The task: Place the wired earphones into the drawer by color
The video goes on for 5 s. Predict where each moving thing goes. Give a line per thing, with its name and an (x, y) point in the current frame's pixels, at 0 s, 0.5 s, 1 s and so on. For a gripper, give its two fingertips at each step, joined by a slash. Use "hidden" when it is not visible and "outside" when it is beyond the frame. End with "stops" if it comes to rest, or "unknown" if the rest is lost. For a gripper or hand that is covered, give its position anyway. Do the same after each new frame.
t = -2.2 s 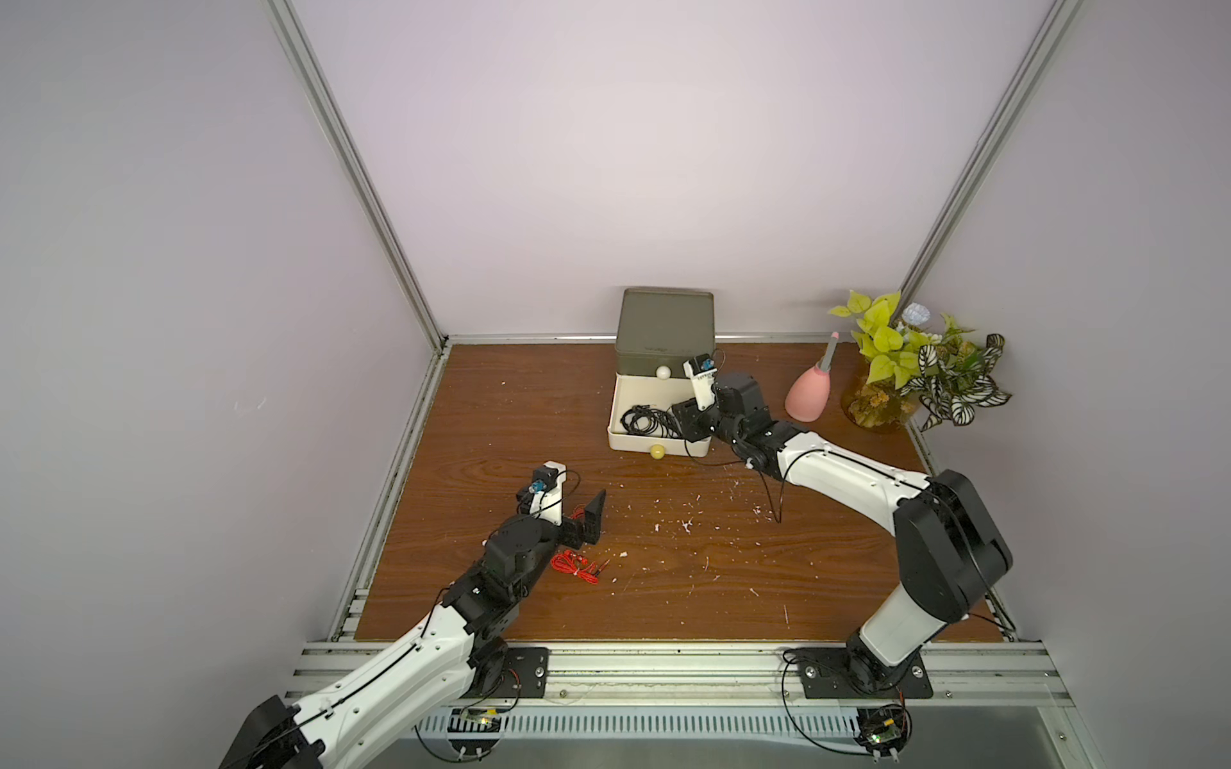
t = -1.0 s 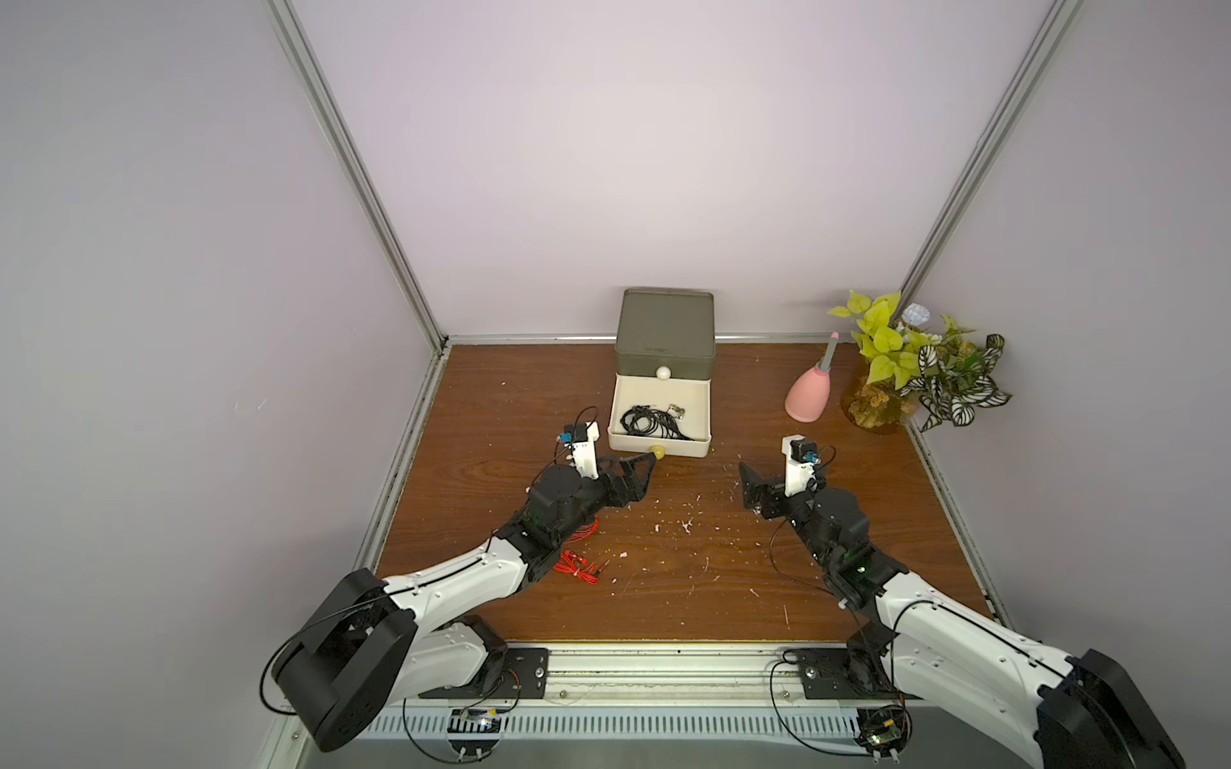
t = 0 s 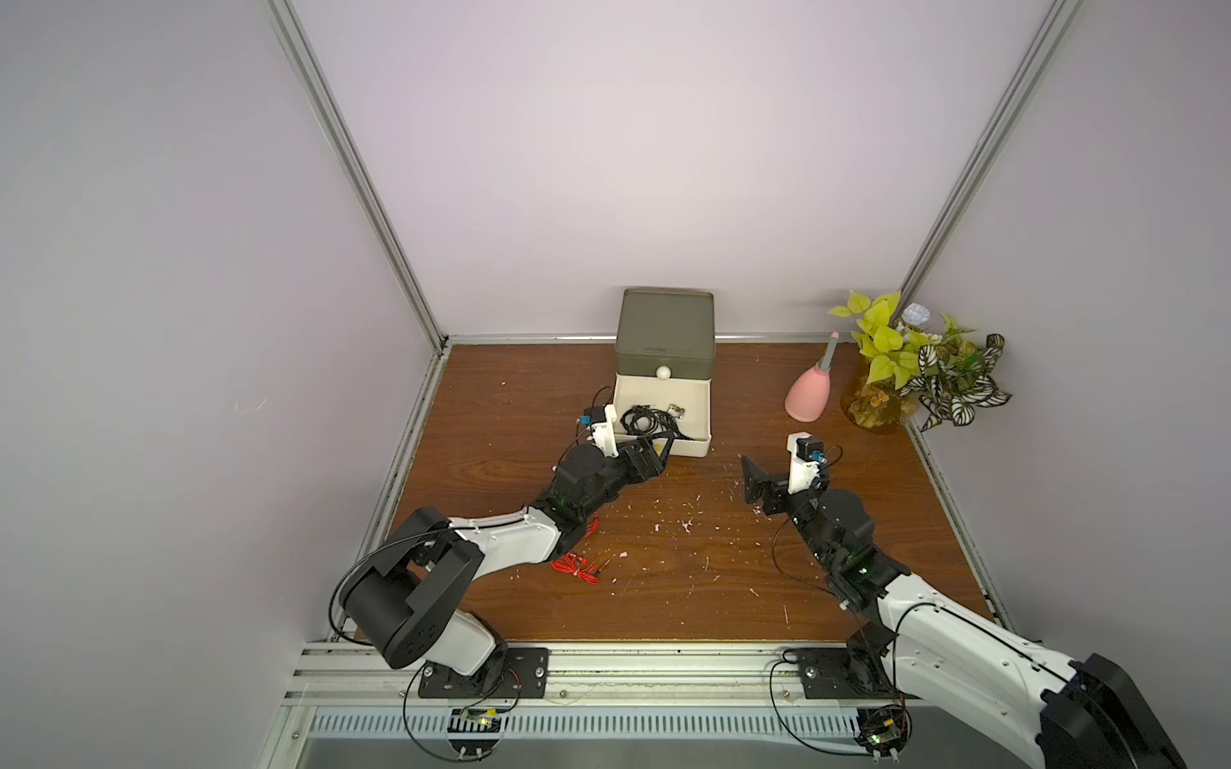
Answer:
white drawer with yellow knob: (660, 415) (661, 413) (662, 409) (662, 408) (662, 408) (662, 408) (662, 406) (662, 400) (664, 394) stops
robot's left gripper: (644, 441)/(671, 433) (648, 439)/(675, 431) (654, 427)/(682, 420) (656, 416)/(685, 411) (654, 416)/(682, 412) (649, 434)/(678, 428) (653, 431)/(682, 425) (655, 421)/(685, 416) (654, 408)/(684, 403) (656, 399)/(687, 395) (658, 390)/(688, 388)

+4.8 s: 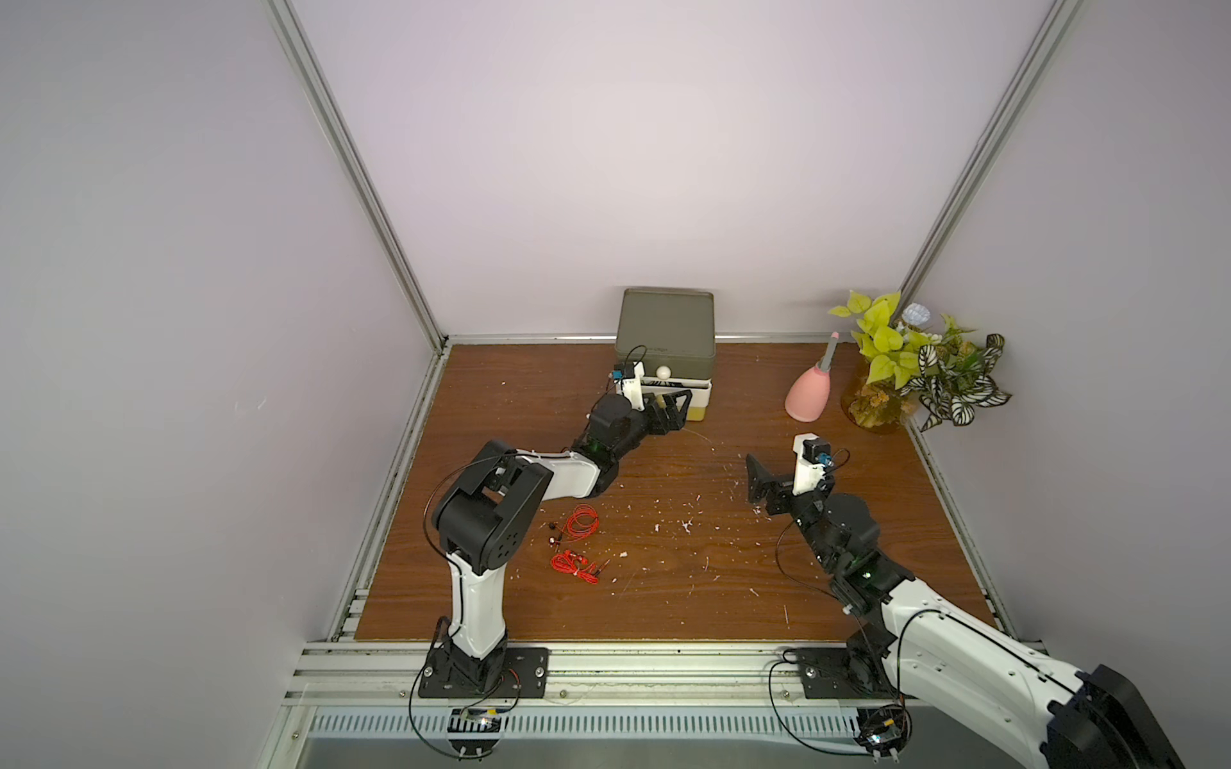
robot's left gripper: (657, 394)/(688, 391) (658, 388)/(689, 387) (654, 393)/(684, 393) (636, 414)/(668, 410) (637, 412)/(667, 408) (645, 416)/(668, 413) (649, 422)/(667, 418) (654, 420)/(668, 415) (659, 416)/(670, 412) stops

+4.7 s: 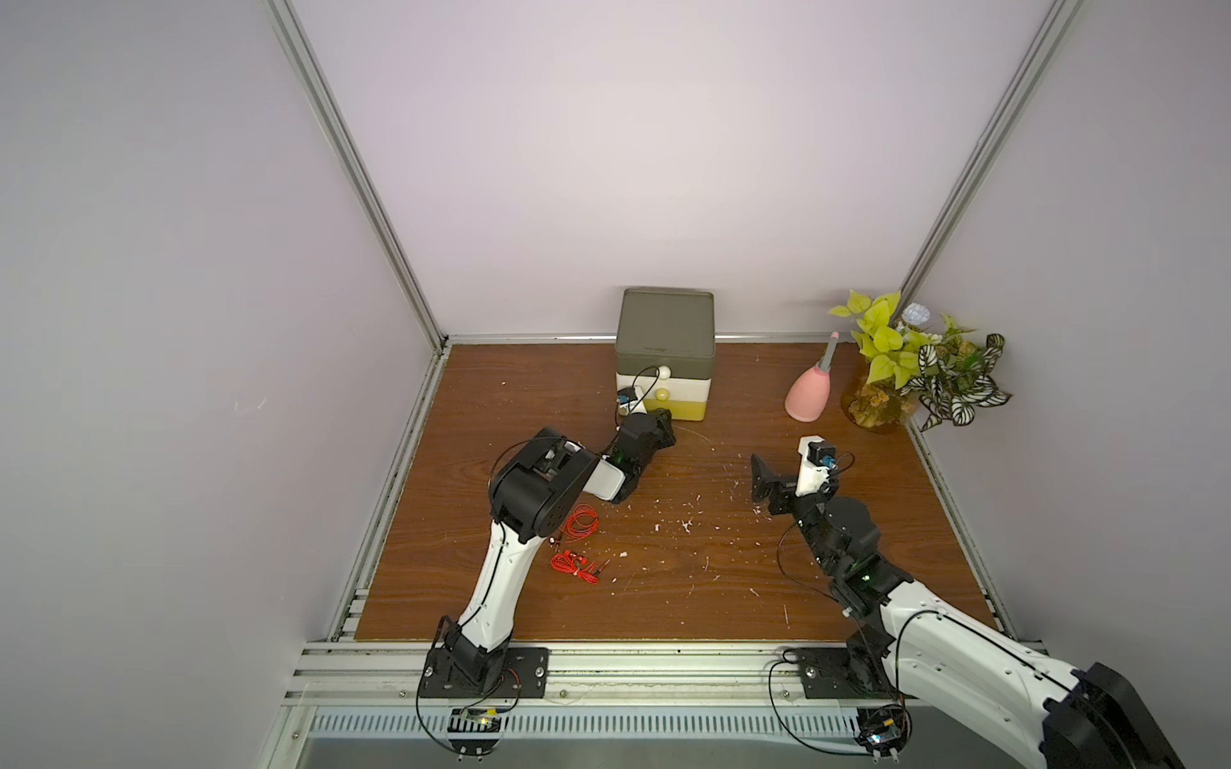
yellow drawer: (662, 408) (662, 411) (661, 416) (661, 422) (660, 429) stops
robot's left gripper: (661, 414)/(668, 411) (663, 416)/(669, 414) (661, 429)/(667, 427) (660, 445)/(665, 443) (661, 458)/(666, 456) (660, 466)/(666, 464) (659, 467)/(672, 464) (640, 465)/(666, 459) (609, 453)/(647, 446) (555, 453)/(596, 447) (523, 476)/(564, 468)
robot's right gripper: (753, 455)/(799, 450) (753, 455)/(799, 450) (753, 455)/(799, 450) (753, 455)/(799, 450) (753, 455)/(799, 450) (753, 455)/(799, 450) (753, 455)/(799, 450) (750, 457)/(795, 451) (703, 474)/(735, 454) (659, 504)/(683, 484) (614, 517)/(638, 501)

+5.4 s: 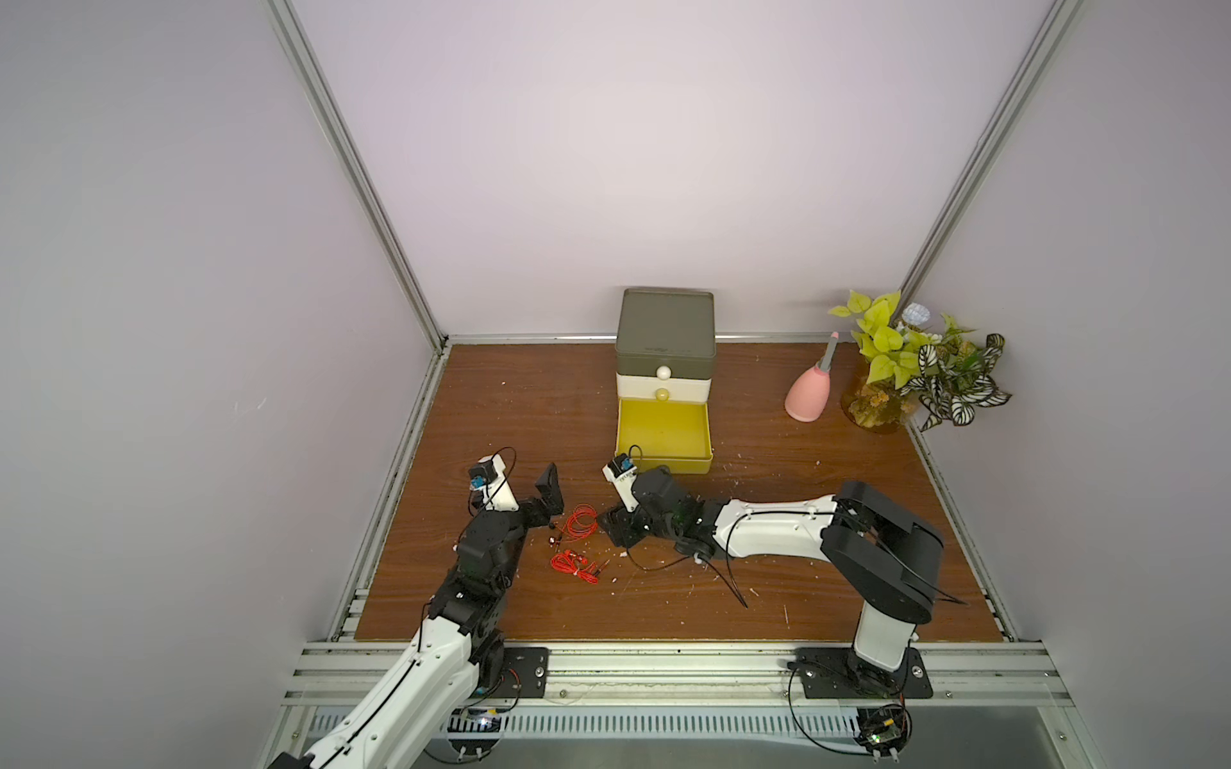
red wired earphones: (579, 525) (579, 525) (579, 525) (579, 525) (577, 513) (590, 479) (622, 448) (665, 416) (674, 420) (677, 425) (685, 438)
robot's right gripper: (596, 519)/(616, 505) (585, 518)/(600, 508) (582, 515)/(593, 507) (587, 511)/(587, 511) (586, 497)/(586, 496) (598, 464)/(598, 463) (635, 426)/(635, 426) (681, 397)/(681, 397) (686, 402)/(686, 402) (686, 414)/(686, 414) (682, 415)/(697, 412)

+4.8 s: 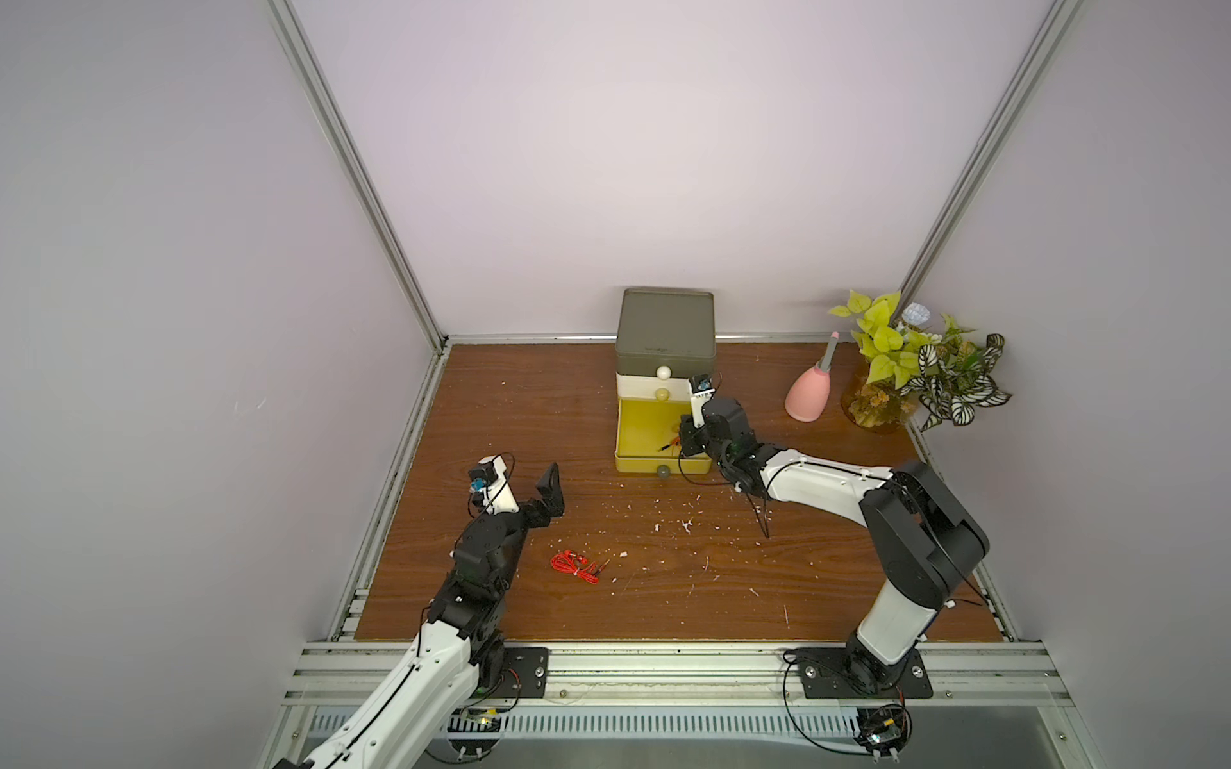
robot's left gripper: (512, 471)/(555, 465) (514, 470)/(556, 463) (530, 487)/(566, 469) (539, 534)/(571, 504) (551, 564)/(580, 532) (551, 573)/(578, 541) (554, 575)/(580, 546) (564, 566)/(582, 546) (574, 552)/(583, 544) stops
robot's right gripper: (681, 416)/(691, 413) (695, 419)/(721, 412) (714, 466)/(757, 454) (723, 464)/(766, 453) stops

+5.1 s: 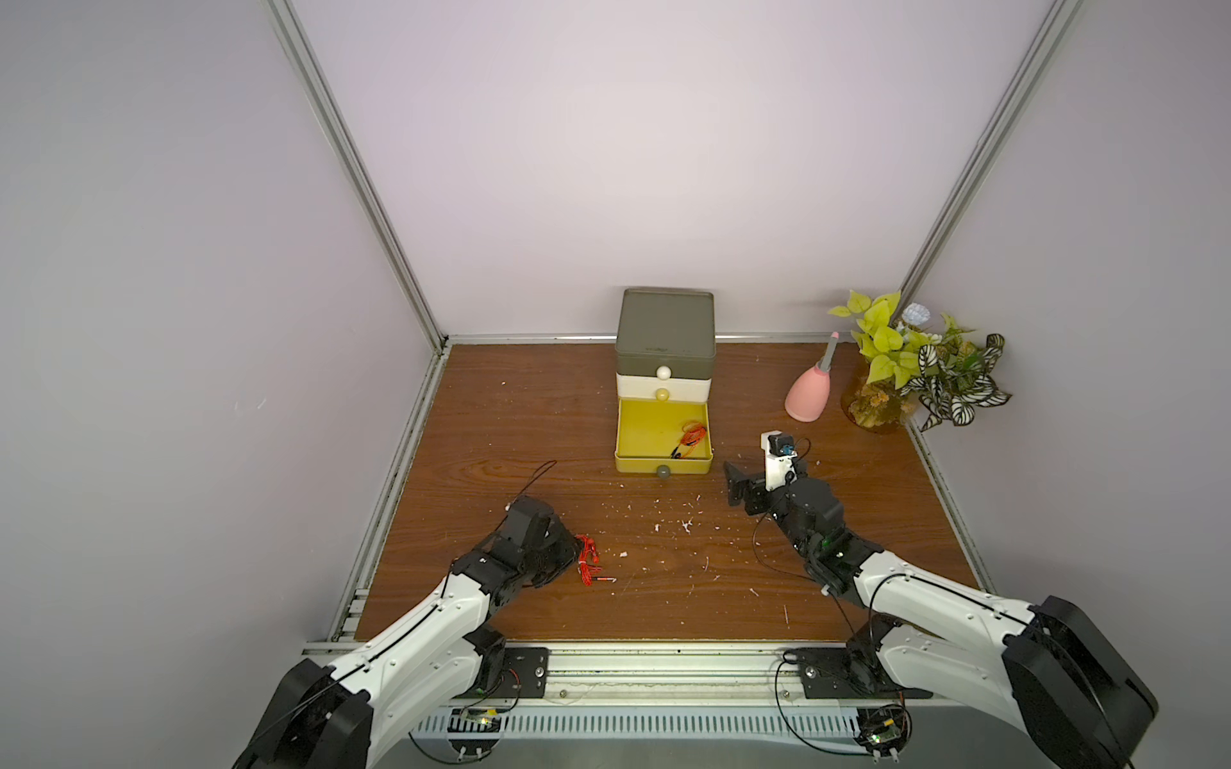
red wired earphones: (585, 558) (585, 556) (586, 538) (597, 493) (618, 444) (632, 419) (638, 418) (637, 430) stops
robot's left gripper: (580, 548)/(585, 543) (584, 547)/(584, 547) (582, 535)/(582, 535) (591, 480)/(591, 480) (616, 430)/(616, 430) (629, 412)/(629, 412) (638, 412)/(638, 412) (634, 417)/(646, 414) (602, 413)/(640, 407) (568, 454)/(608, 454) (560, 456)/(602, 457)
robot's right gripper: (724, 462)/(768, 452) (724, 462)/(768, 452) (726, 463)/(770, 453) (729, 462)/(773, 453) (730, 463)/(775, 454) (731, 462)/(776, 453) (732, 461)/(776, 452) (728, 464)/(772, 453) (707, 468)/(747, 452) (700, 475)/(740, 459) (688, 466)/(729, 452)

